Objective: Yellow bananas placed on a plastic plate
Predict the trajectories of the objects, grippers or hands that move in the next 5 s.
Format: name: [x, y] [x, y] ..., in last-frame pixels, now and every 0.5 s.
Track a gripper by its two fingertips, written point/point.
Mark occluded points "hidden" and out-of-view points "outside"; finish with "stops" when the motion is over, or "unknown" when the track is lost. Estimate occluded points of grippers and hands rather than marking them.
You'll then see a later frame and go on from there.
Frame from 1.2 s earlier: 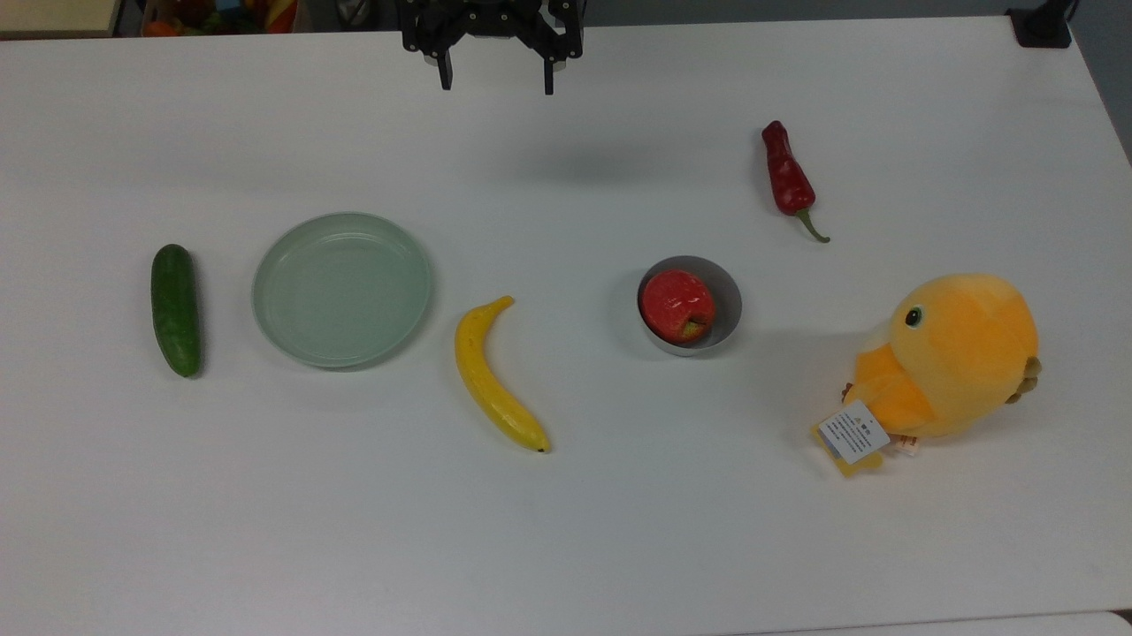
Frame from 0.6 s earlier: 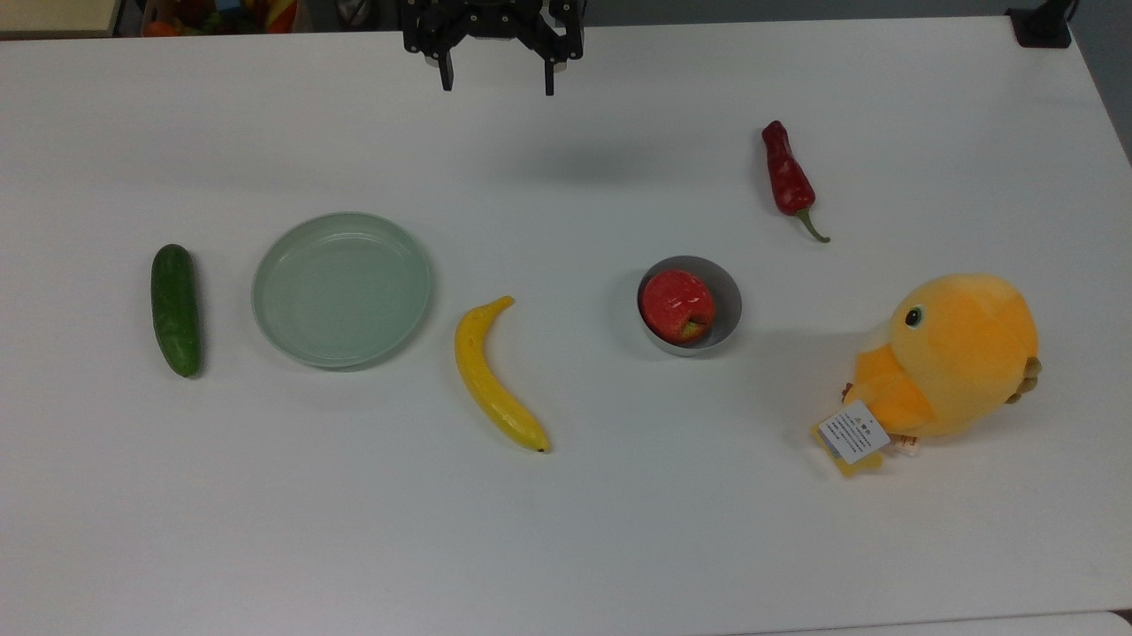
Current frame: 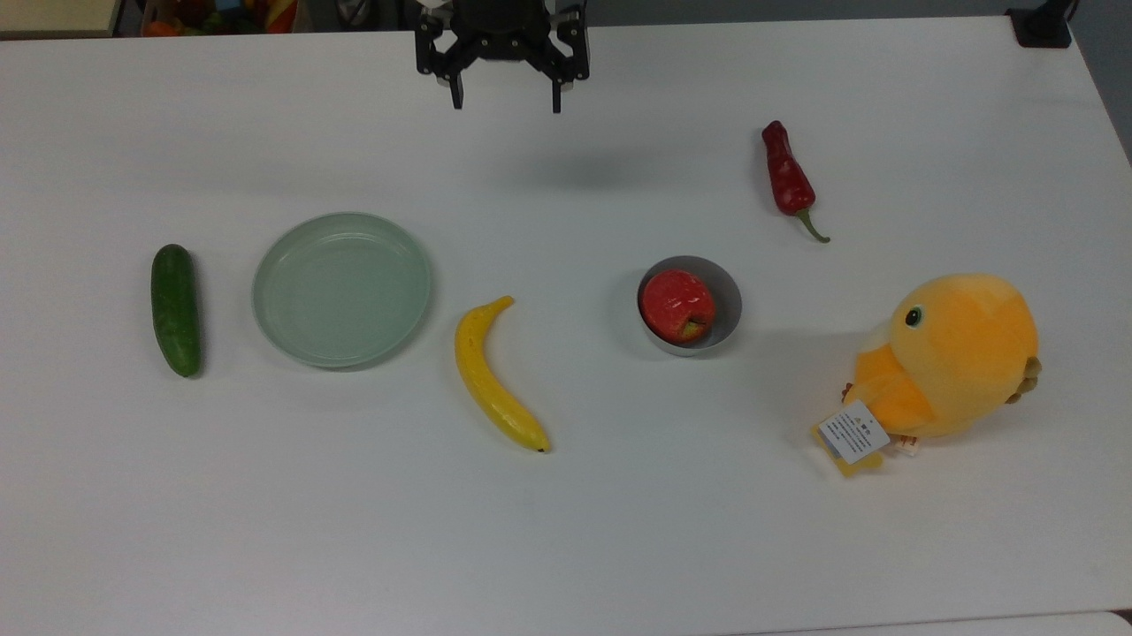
yellow banana: [488, 378] [488, 378] [488, 378] [488, 378] [495, 381] [468, 374] [427, 363] [369, 317] [338, 301] stops
gripper: [463, 103]/[553, 107] [469, 206]/[556, 208] [454, 289]/[537, 293] [428, 344]/[507, 348] [464, 361]/[502, 361] [462, 364]/[489, 364] [401, 346]/[432, 349] [347, 298]/[377, 303] [315, 270]/[347, 277] [293, 247]/[371, 264] [321, 177]/[407, 195]

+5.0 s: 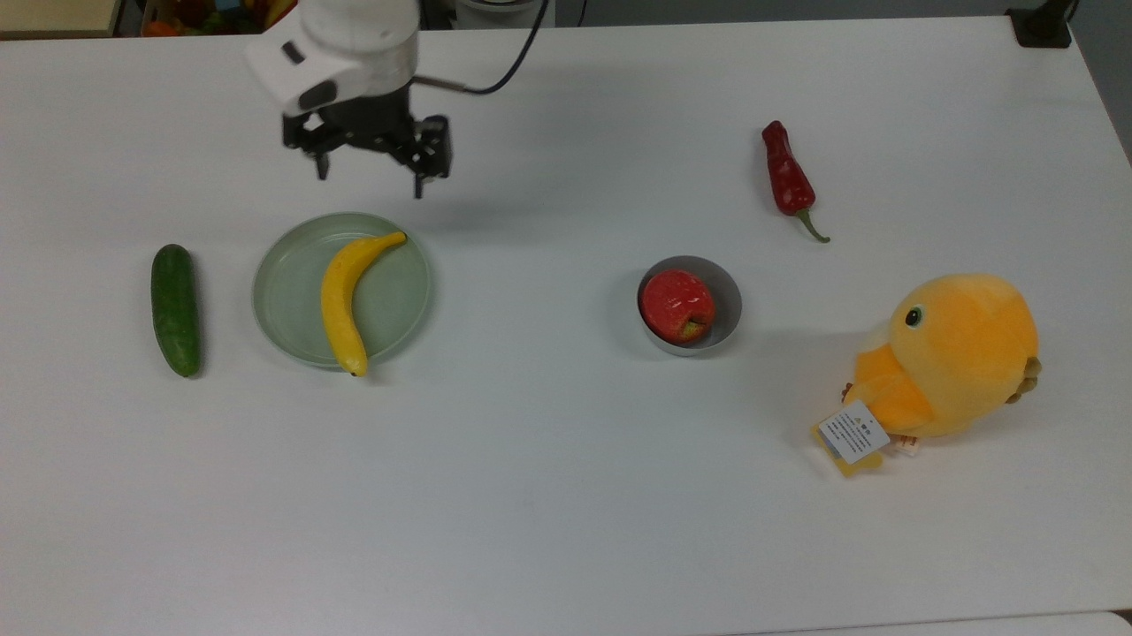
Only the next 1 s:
gripper: [329, 174]/[415, 191] [437, 137]/[527, 144] [441, 128]/[532, 134]

